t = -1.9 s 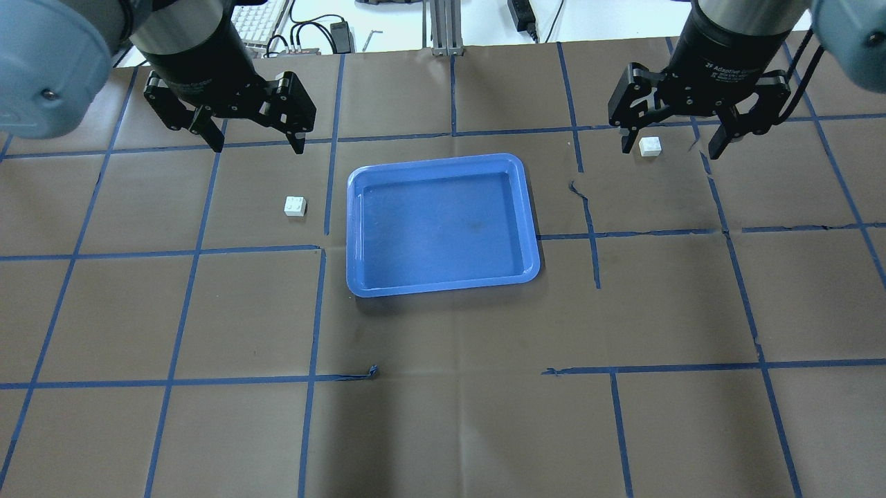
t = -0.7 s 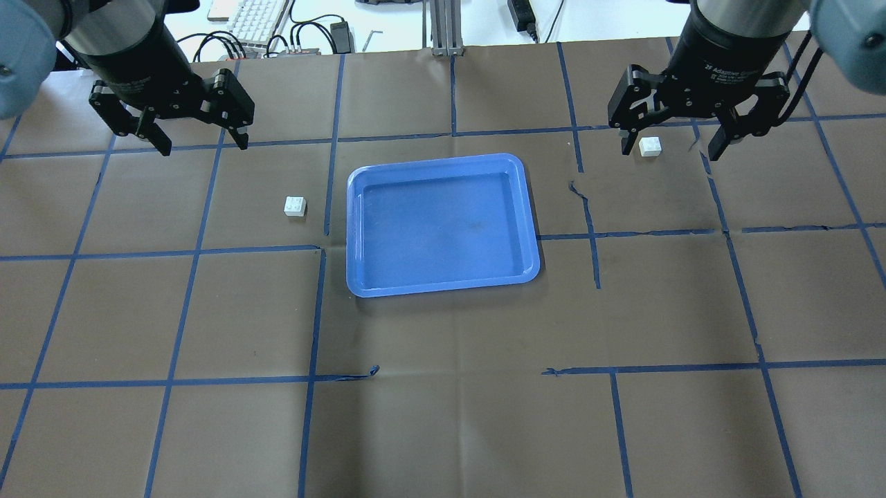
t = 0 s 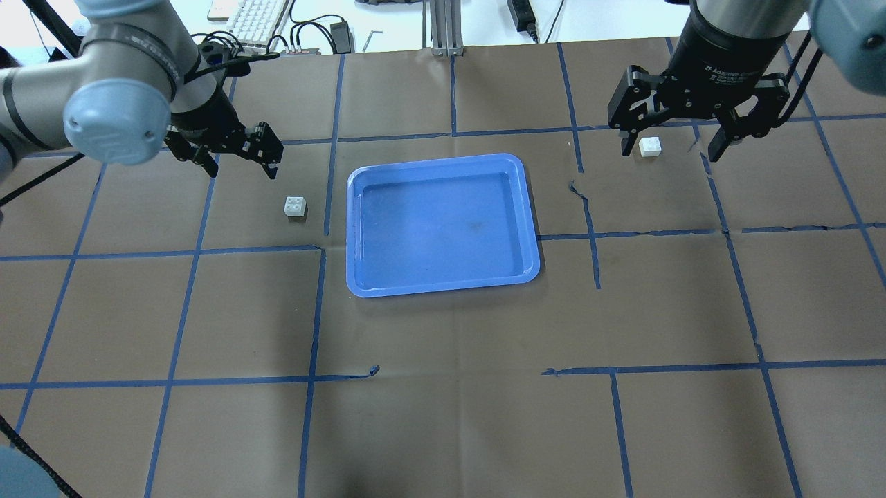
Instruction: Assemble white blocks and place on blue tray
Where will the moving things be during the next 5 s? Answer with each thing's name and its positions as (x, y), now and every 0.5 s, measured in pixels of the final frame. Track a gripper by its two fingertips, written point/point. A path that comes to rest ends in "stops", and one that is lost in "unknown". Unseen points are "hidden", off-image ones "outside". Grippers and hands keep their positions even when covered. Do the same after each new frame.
white block: (295, 206) (295, 206) (295, 206) (295, 206) (302, 190) (351, 185) (411, 208) (427, 231) (428, 241) stops
robot's left gripper: (218, 173)/(271, 173) (257, 208)/(302, 211) (271, 208)/(314, 210) (284, 209)/(305, 210) (286, 198)/(302, 200) (340, 182)/(352, 193) (405, 202)/(409, 218) (418, 224)/(421, 240) (420, 232)/(423, 249) (418, 197)/(424, 240) (387, 165)/(399, 214)
robot's right gripper: (627, 150)/(707, 156) (627, 150)/(707, 156) (627, 150)/(706, 156) (627, 149)/(705, 155) (634, 143)/(707, 137) (664, 131)/(723, 109) (698, 122)/(727, 83) (723, 106)/(717, 63) (678, 122)/(663, 83) (661, 144)/(649, 108) (659, 156)/(649, 122)

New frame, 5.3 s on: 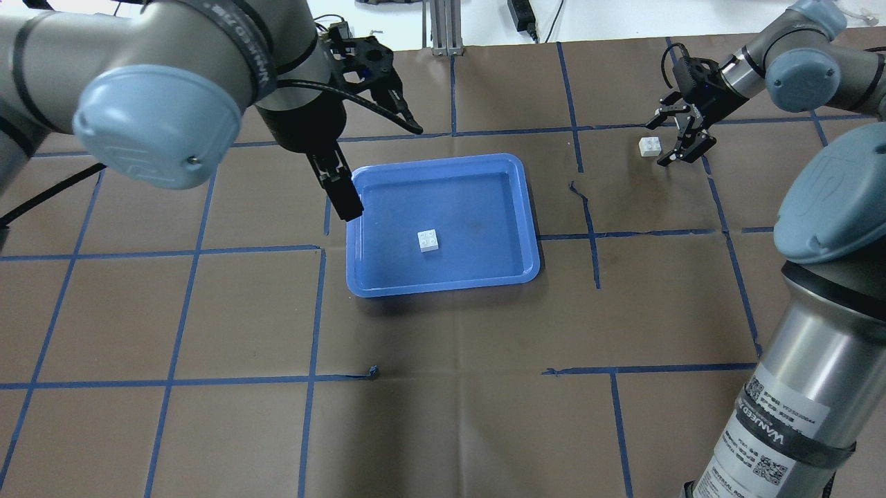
white block: (649, 145) (650, 144) (651, 141) (660, 113) (604, 130) (531, 162) (471, 195) (451, 216) (452, 233) (450, 234) (446, 236)
robot's left gripper: (328, 164)/(353, 214) (244, 179)/(302, 207) (220, 172)/(294, 169) (218, 169)/(292, 164) (214, 168)/(288, 163) (212, 167)/(286, 162) stops
robot's right gripper: (660, 162)/(649, 129) (654, 160)/(647, 137) (654, 148)/(650, 135) (661, 123)/(657, 108) (612, 132)/(607, 116) (530, 177)/(527, 160) (460, 207)/(457, 189) (449, 224)/(449, 207) (452, 242)/(451, 226) stops

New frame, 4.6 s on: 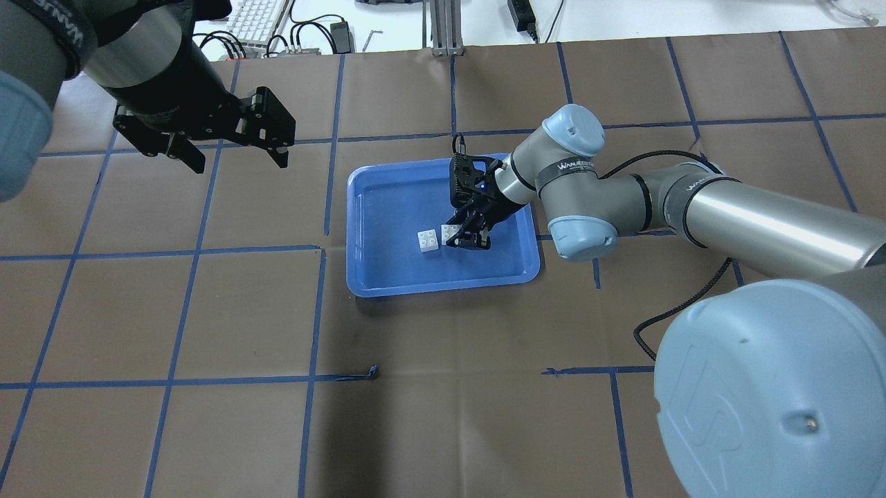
robot's right gripper: (450, 243)/(450, 227) (444, 245)/(444, 229) (443, 246)/(443, 231) (443, 247)/(443, 231) (443, 249)/(443, 233) (443, 249)/(443, 234) (443, 249)/(443, 234) (443, 252)/(444, 228) (441, 248)/(442, 210) (456, 209)/(466, 169) (503, 172)/(533, 137)

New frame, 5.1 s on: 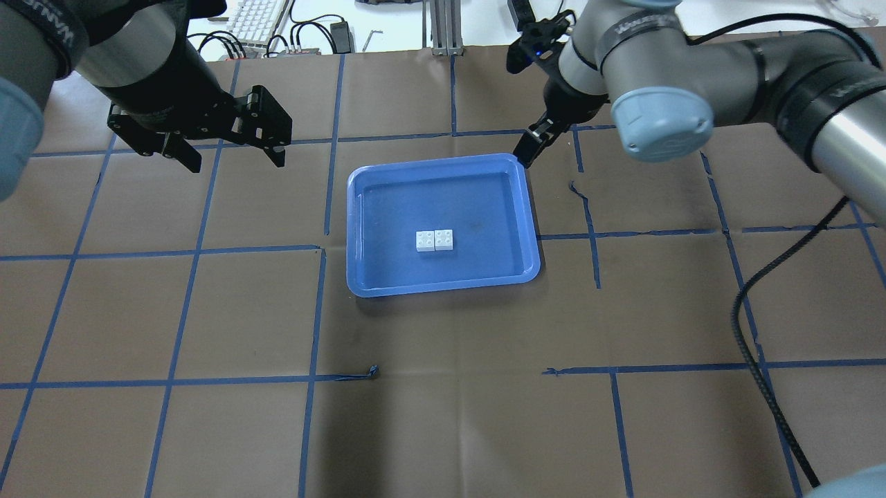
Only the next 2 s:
robot's right gripper: (529, 162)/(566, 131) (608, 148)/(670, 135) (610, 132)/(686, 132) (608, 147)/(684, 148) (607, 154)/(682, 156)

